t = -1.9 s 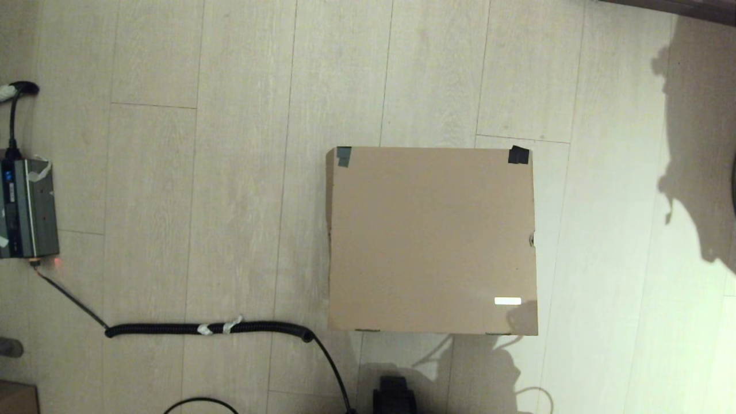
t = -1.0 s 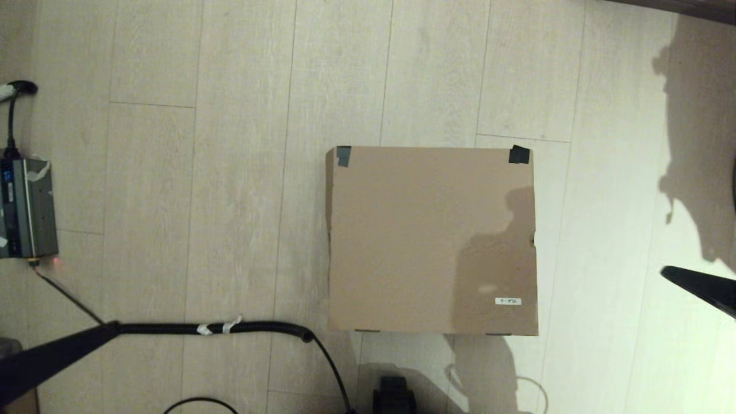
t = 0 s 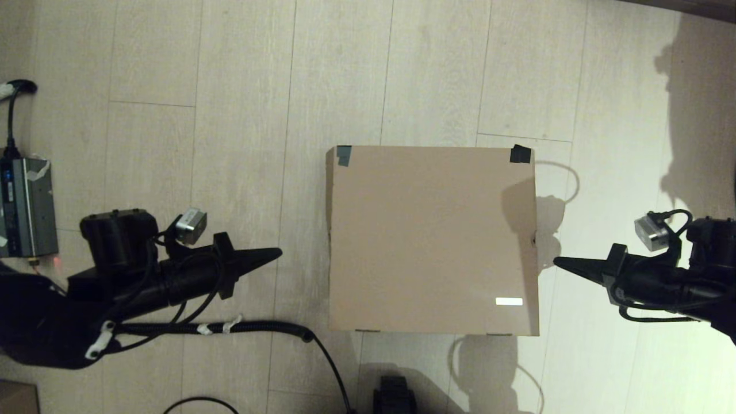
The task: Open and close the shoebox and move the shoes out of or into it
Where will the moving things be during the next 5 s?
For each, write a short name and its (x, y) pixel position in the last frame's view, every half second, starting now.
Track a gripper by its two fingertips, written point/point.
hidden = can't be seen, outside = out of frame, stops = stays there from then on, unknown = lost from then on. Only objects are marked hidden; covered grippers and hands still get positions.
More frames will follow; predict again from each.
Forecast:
brown cardboard shoebox: (432, 239) (432, 240) (433, 242) (443, 246) (455, 238) (459, 224) (445, 169) (430, 157) stops
robot's left gripper: (272, 262)/(272, 261) (296, 269)/(297, 268) (298, 271)/(298, 270) (298, 264)/(299, 263) (318, 238)/(318, 237) (313, 218)/(313, 217) (312, 156)/(313, 155) (318, 184)/(318, 182) (288, 197)/(289, 196) (284, 177)/(286, 177) (314, 165)/(315, 165)
robot's right gripper: (557, 262)/(557, 263) (530, 279)/(531, 280) (521, 280)/(522, 281) (536, 262)/(536, 263) (551, 232)/(550, 233) (556, 188)/(556, 189) (585, 173)/(584, 175) (588, 199)/(588, 200) (581, 183)/(582, 184) (548, 185)/(549, 186) (532, 229)/(534, 230)

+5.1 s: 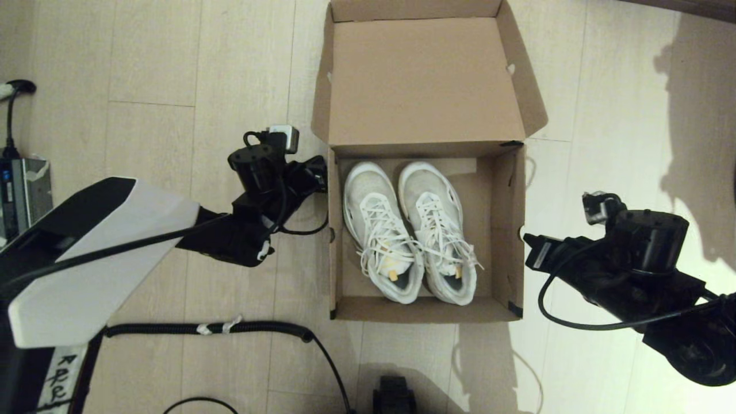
brown cardboard shoebox: (428, 159) (435, 165) (436, 167) (437, 167) (443, 167) (449, 167) stops
white sneaker: (383, 232) (379, 231) (379, 232) (381, 232) (389, 234) (398, 236) stops
white sneaker: (438, 233) (435, 239) (436, 241) (436, 241) (444, 241) (453, 240) stops
robot's left gripper: (318, 161)/(319, 161) (328, 151)/(329, 152) (321, 165)/(322, 165) (319, 180)/(320, 181) (337, 194)/(338, 195) (323, 191)/(324, 191) (289, 175)/(291, 175) (249, 173)/(251, 173) (236, 192)/(238, 192) (248, 182)/(250, 182) (249, 184)/(251, 184)
robot's right gripper: (526, 238)/(527, 238) (515, 266)/(517, 266) (551, 234)/(552, 234) (546, 215)/(547, 216) (542, 199)/(543, 200) (537, 185)/(538, 186) (569, 187)/(570, 188) (573, 198)/(574, 199) (514, 232)/(515, 233) (455, 259)/(478, 267) (427, 282)/(463, 286)

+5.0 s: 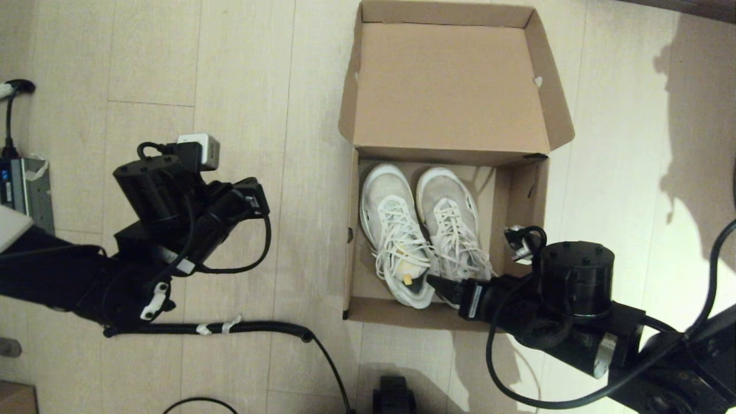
brown cardboard shoebox: (450, 166) (450, 166) (449, 166) (449, 166) (449, 161) (452, 157) (455, 144) (455, 138) stops
white sneaker: (399, 236) (399, 236) (398, 236) (396, 233) (402, 227) (414, 223) (434, 204) (479, 182) (554, 152) (628, 122) (672, 107)
white sneaker: (454, 239) (454, 239) (453, 240) (453, 238) (464, 232) (480, 232) (505, 217) (544, 206) hidden hidden hidden
robot's left gripper: (249, 184)/(251, 184) (249, 185)/(250, 185) (246, 186)/(248, 186) (246, 189)/(247, 189) (245, 190)/(247, 190) (243, 192)/(245, 192) (236, 198)/(238, 198) (234, 210)/(236, 210) (228, 219)/(230, 219) (225, 226)/(227, 225) (221, 227)/(222, 226)
robot's right gripper: (427, 282)/(463, 286) (416, 290)/(456, 290) (417, 289)/(446, 288) (425, 284)/(439, 284) (435, 270)/(448, 270) (452, 261)/(465, 262) (475, 234)/(488, 236) (537, 209)/(548, 215) (659, 174)/(669, 180) outside outside

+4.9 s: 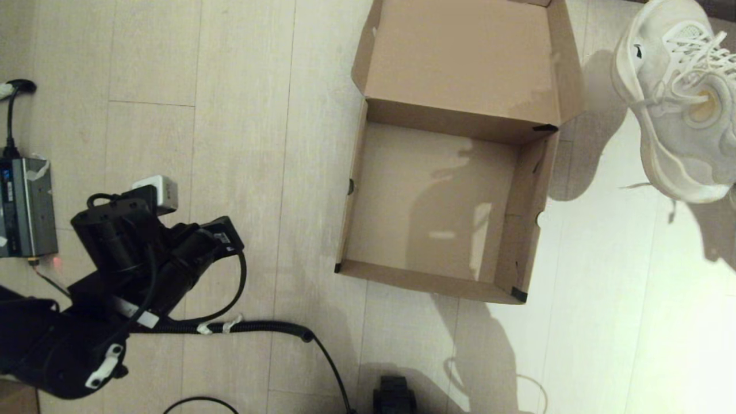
brown cardboard shoebox: (455, 138) (455, 138) (455, 138) (455, 138) (455, 138) (455, 138) (455, 138) (459, 138) (446, 141) (435, 144) (431, 147)
white sneaker: (683, 100) (642, 127) (605, 153) (590, 160) (584, 160) (584, 160) (584, 160) (586, 160) (584, 163) stops
white sneaker: hidden hidden (677, 164) (640, 187) (623, 193) stops
robot's left gripper: (221, 224)/(222, 224) (222, 226)/(224, 225) (222, 224)/(224, 224) (222, 227)/(224, 227) (232, 213)/(233, 212) (282, 202)/(284, 202) (313, 209)/(315, 209) (333, 216)/(334, 216) (333, 231)/(334, 232) (302, 229)/(304, 230) (300, 209)/(301, 209)
robot's right gripper: outside (718, 151)/(734, 156) (655, 177)/(667, 181) (632, 187)/(661, 196) (642, 170)/(675, 180) (596, 167)/(598, 167) (560, 161)/(561, 162) (547, 163)/(548, 163) (531, 160)/(532, 161) (531, 178)/(532, 178) (529, 205)/(531, 205)

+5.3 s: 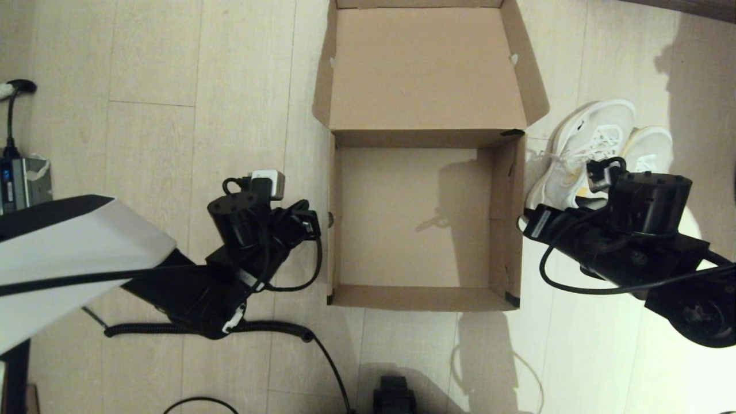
brown cardboard shoebox: (427, 148) (427, 148) (427, 148) (427, 148) (428, 152) (429, 155) (428, 155) (428, 155) (428, 157) (432, 168) (435, 193)
robot's left gripper: (302, 205)/(304, 205) (304, 208)/(305, 208) (304, 205)/(305, 206) (305, 203)/(307, 203) (309, 203)/(311, 203) (319, 223)/(320, 223) (302, 234)/(303, 235) (292, 188)/(294, 188) (307, 169)/(308, 169) (321, 176)/(322, 176) (321, 202)/(323, 202)
robot's right gripper: (524, 211)/(526, 211) (531, 224)/(533, 225) (530, 235)/(531, 235) (522, 232)/(523, 232) (519, 229)/(520, 230) (523, 250)/(525, 251) (537, 257)/(539, 257) (542, 209)/(543, 210) (523, 203)/(524, 203) (512, 217)/(514, 218) (523, 241)/(525, 241)

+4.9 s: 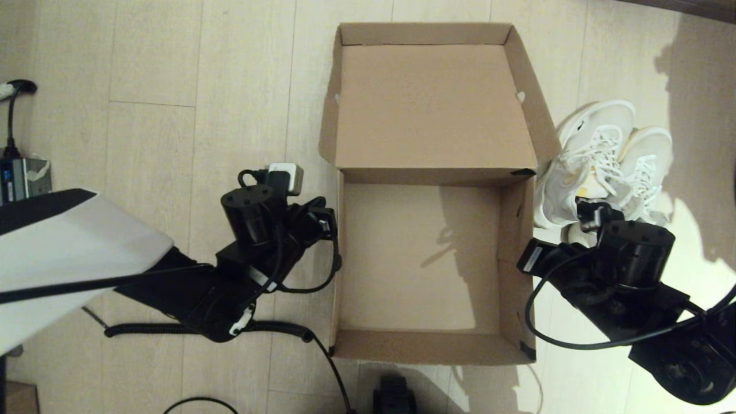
brown cardboard shoebox: (436, 193) (427, 191) (427, 191) (427, 191) (427, 191) (427, 191) (427, 191) (427, 191) (422, 190) stops
white sneaker: (582, 166) (582, 166) (582, 166) (582, 166) (580, 162) (565, 162) stops
robot's left gripper: (323, 202)/(324, 203) (306, 197)/(308, 197) (262, 167)/(264, 167) (271, 107)/(272, 106) (292, 101)/(292, 100) (302, 110)/(302, 109) (304, 108)/(304, 107) (313, 113)/(314, 112) (319, 118)/(320, 118) stops
robot's right gripper: (521, 239)/(522, 239) (529, 249)/(531, 249) (564, 201)/(566, 201) (579, 127)/(580, 128) (544, 123)/(545, 125) (541, 111)/(541, 112) (562, 97)/(562, 98) (533, 100)/(533, 102) (524, 95)/(524, 97) (511, 101)/(511, 102) (500, 114)/(500, 115)

